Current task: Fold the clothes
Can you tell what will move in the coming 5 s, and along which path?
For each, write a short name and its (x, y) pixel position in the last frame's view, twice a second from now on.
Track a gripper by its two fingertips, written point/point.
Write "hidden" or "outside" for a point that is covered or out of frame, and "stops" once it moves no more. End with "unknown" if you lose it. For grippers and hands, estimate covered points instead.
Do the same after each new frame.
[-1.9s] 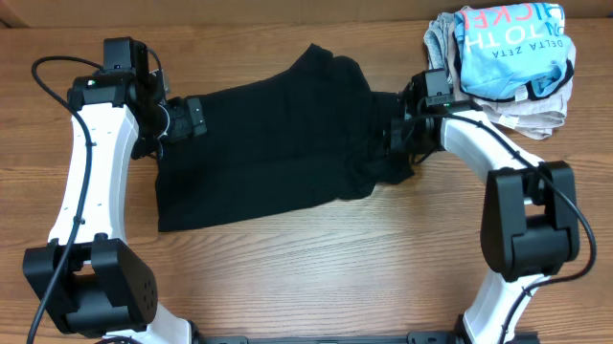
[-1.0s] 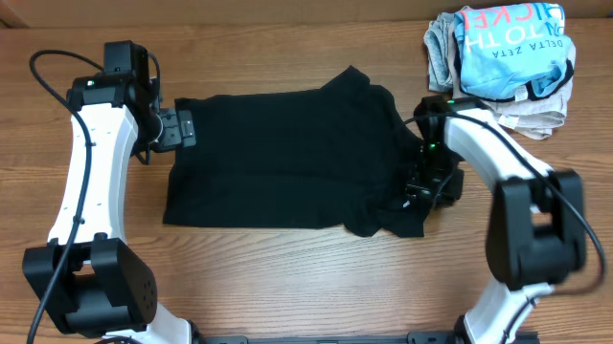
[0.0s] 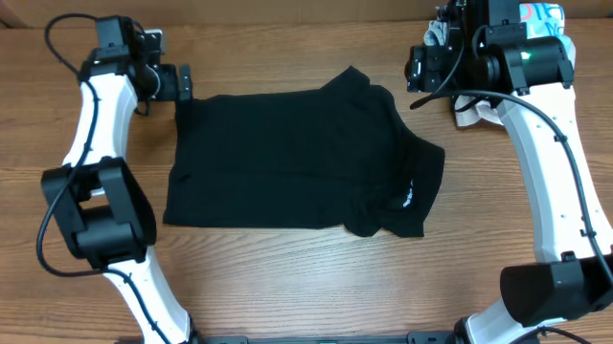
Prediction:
black t-shirt: (303, 159) (303, 159) (303, 159) (303, 159) (304, 160) (305, 161) (305, 161) (305, 161) (305, 159) (299, 154) (298, 175)
robot's left gripper: (149, 87)/(191, 84) (169, 104)/(205, 105) (185, 107)/(203, 107) (192, 114)/(192, 114) (192, 132)/(192, 132) (192, 132)/(192, 132) (192, 132)/(192, 132) (192, 132)/(192, 132) (176, 121)/(176, 121) (164, 106)/(164, 106) (165, 127)/(166, 127)
robot's right gripper: (409, 73)/(451, 74) (410, 74)/(440, 77) (409, 67)/(437, 70) (380, 42)/(408, 40) (354, 79)/(383, 73) (343, 83)/(371, 75) (343, 78)/(360, 72) (351, 79)/(356, 77) (370, 66)/(370, 66) (401, 68)/(401, 68) (401, 138)/(401, 138)

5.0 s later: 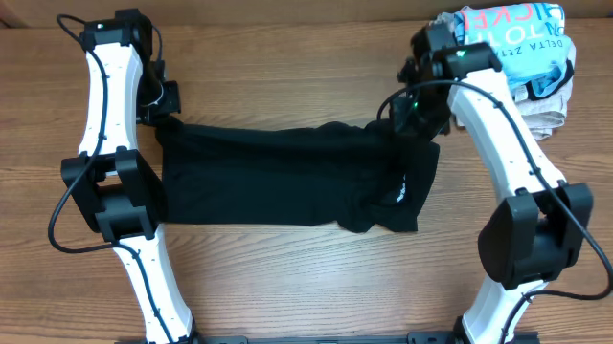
robot's left gripper: (165, 127)/(166, 127) (165, 169)/(188, 165) (147, 121)/(186, 113) (123, 134)/(180, 120) (132, 190)/(177, 173) (146, 188)/(186, 180) (159, 186)/(186, 181) (175, 178)/(176, 178) (156, 167)/(156, 167) (174, 148)/(175, 148) (246, 147)/(246, 147)
robot's right gripper: (401, 138)/(401, 138) (402, 183)/(404, 183) (387, 136)/(417, 140) (404, 140)/(443, 139) (392, 139)/(445, 141) (387, 134)/(439, 136) (386, 134)/(438, 136) (387, 133)/(437, 134) (397, 132)/(398, 132) (385, 153)/(385, 153) (399, 158)/(399, 158)

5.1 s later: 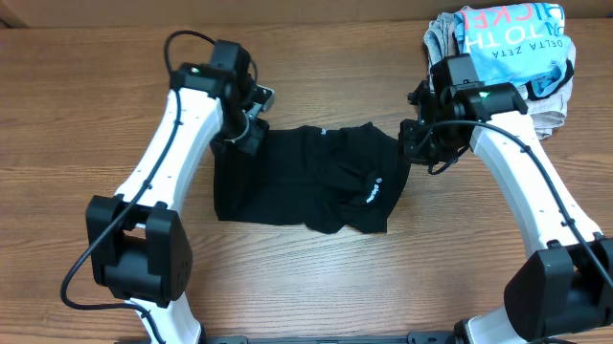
black t-shirt: (306, 178) (309, 178) (310, 178) (310, 178) (310, 178) (310, 178) (310, 178) (310, 178) (310, 178) (308, 178) (323, 180)
robot's left gripper: (254, 148)/(254, 148) (280, 156)/(315, 171) (250, 146)/(283, 157) (264, 160)/(273, 164) (283, 173)/(286, 174) (294, 186)/(330, 201) (262, 146)/(302, 158) (250, 136)/(291, 146) (249, 134)/(290, 144) (249, 132)/(290, 142) (236, 129)/(278, 142)
robot's right gripper: (402, 156)/(403, 157) (405, 154)/(411, 156) (402, 154)/(414, 156) (402, 154)/(414, 155) (400, 153)/(415, 155) (396, 161)/(421, 165) (379, 200)/(407, 208) (379, 201)/(409, 210) (376, 185)/(409, 193) (376, 190)/(383, 192) (408, 197)/(408, 197)

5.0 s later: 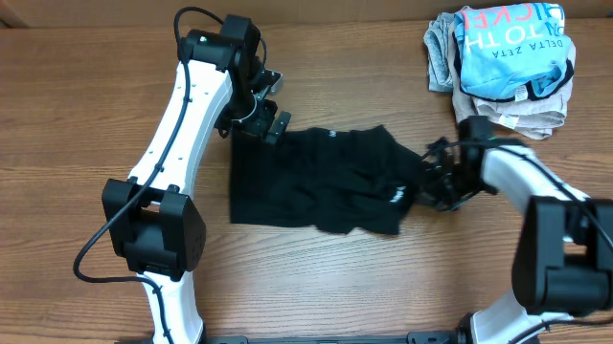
black t-shirt: (323, 180) (323, 178) (324, 176) (324, 176) (325, 175) (334, 171) (363, 159) (363, 159) (363, 159) (386, 163) (392, 164)
robot's left gripper: (236, 129)/(278, 142) (179, 123)/(225, 130) (172, 120)/(218, 125) (176, 118)/(222, 122) (178, 116)/(223, 121) stops
robot's right gripper: (408, 197)/(408, 197) (418, 150)/(418, 150) (276, 179)/(294, 173) (299, 162)/(334, 156) (332, 219)/(364, 213) (364, 210)/(396, 208) (430, 164)/(463, 178) (376, 172)/(412, 181) (390, 203)/(421, 213) (434, 189)/(465, 210) (419, 167)/(444, 194)

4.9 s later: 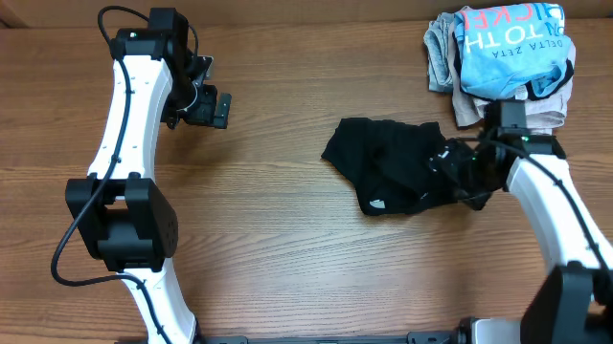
black t-shirt: (392, 164) (392, 164) (390, 163) (383, 150) (430, 90) (476, 18) (500, 24) (512, 30) (516, 33) stops
robot's right gripper: (427, 167)/(454, 194) (403, 182)/(427, 208) (403, 182)/(424, 203) (408, 168)/(410, 169) (451, 60)/(454, 62) outside (542, 6)/(543, 9) (544, 37)/(572, 67) outside (571, 29)/(610, 53) (560, 32)/(600, 56)

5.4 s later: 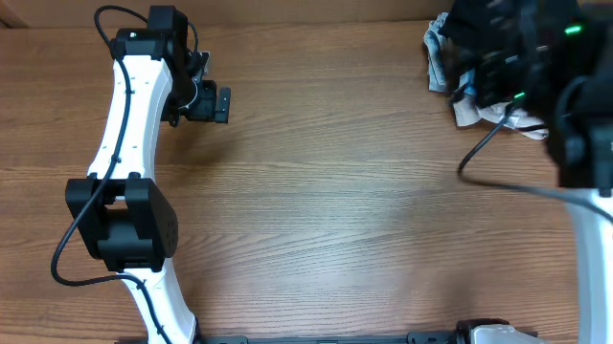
robot's left gripper: (181, 118)/(226, 118) (181, 118)/(226, 118) (181, 118)/(226, 118) (181, 118)/(226, 118) (181, 118)/(226, 118) (181, 118)/(226, 118) (181, 118)/(226, 118) (181, 118)/(226, 118) (181, 118)/(226, 118) (181, 118)/(226, 118) (143, 93)/(201, 96)
robot's right gripper: (434, 60)/(493, 37) (425, 112)/(485, 88) (415, 191)/(463, 179) (412, 203)/(458, 192) (416, 203)/(463, 191) stops

